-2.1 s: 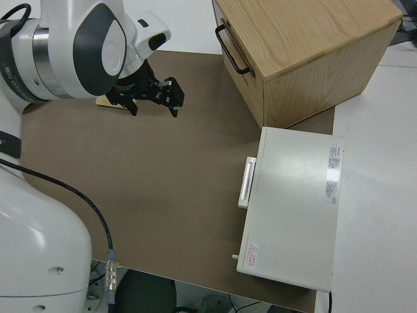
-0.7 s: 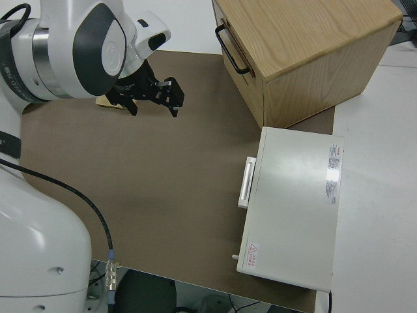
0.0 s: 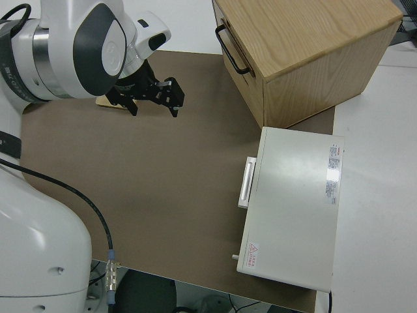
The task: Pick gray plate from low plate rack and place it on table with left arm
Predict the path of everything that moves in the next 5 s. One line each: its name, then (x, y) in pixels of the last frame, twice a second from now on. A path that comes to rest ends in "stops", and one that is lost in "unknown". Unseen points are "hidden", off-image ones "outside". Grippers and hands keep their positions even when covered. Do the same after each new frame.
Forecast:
gray plate: hidden hidden hidden hidden (3, 155) (8, 158) (12, 161) (16, 164) (20, 165) (23, 166) (23, 166)

